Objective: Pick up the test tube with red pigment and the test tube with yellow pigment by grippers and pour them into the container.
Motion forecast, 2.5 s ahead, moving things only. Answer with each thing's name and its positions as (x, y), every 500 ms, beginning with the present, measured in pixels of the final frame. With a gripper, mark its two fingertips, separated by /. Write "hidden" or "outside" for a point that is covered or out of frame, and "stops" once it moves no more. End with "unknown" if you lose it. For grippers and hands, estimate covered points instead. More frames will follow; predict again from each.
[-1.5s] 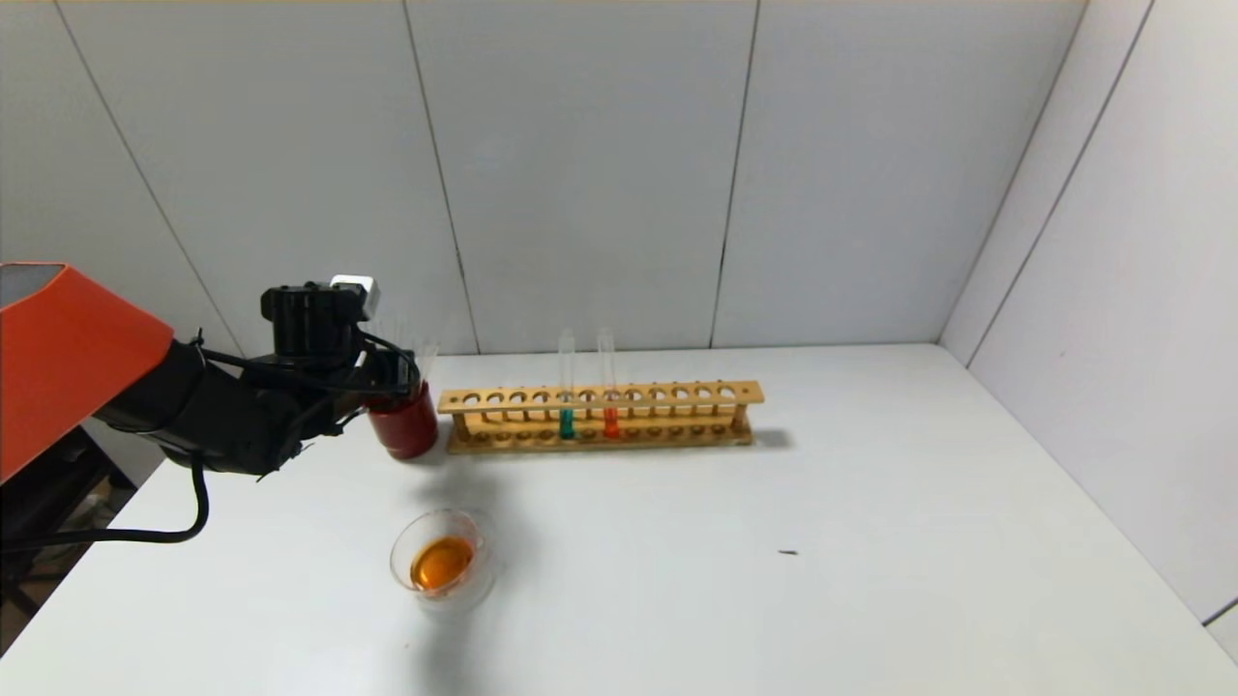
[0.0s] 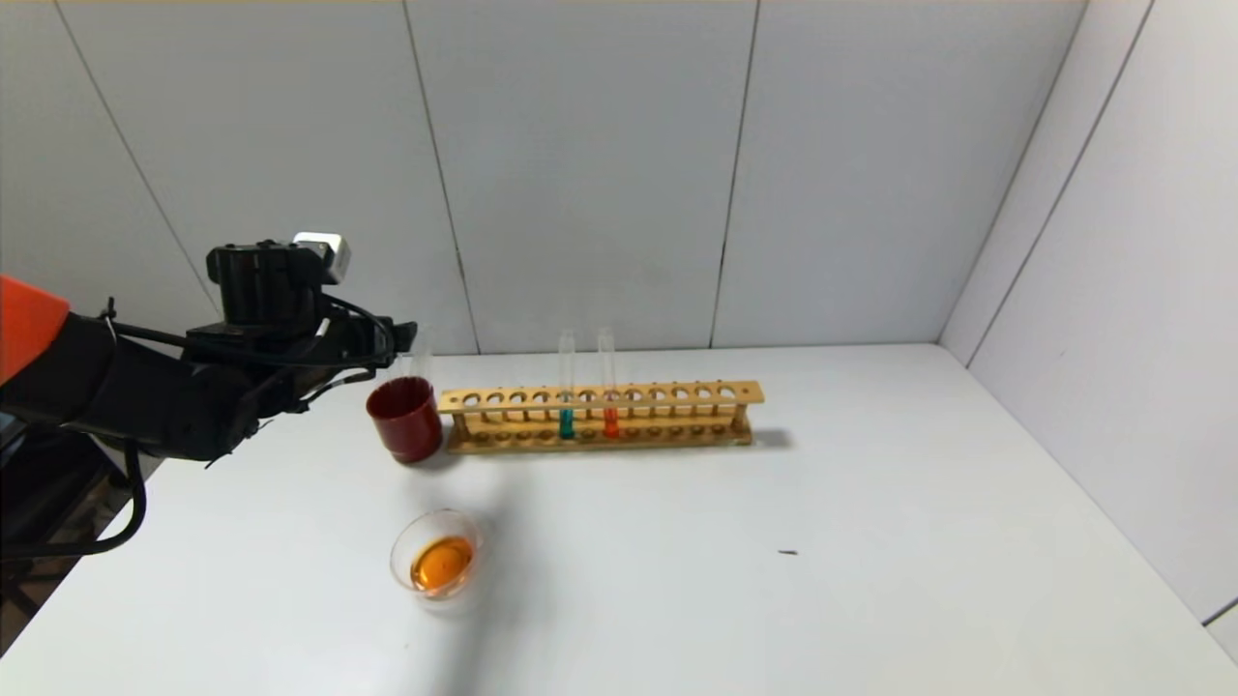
robot's left gripper: (328, 324)/(411, 327) (276, 280)/(373, 282) (14, 242)/(171, 244) outside outside outside

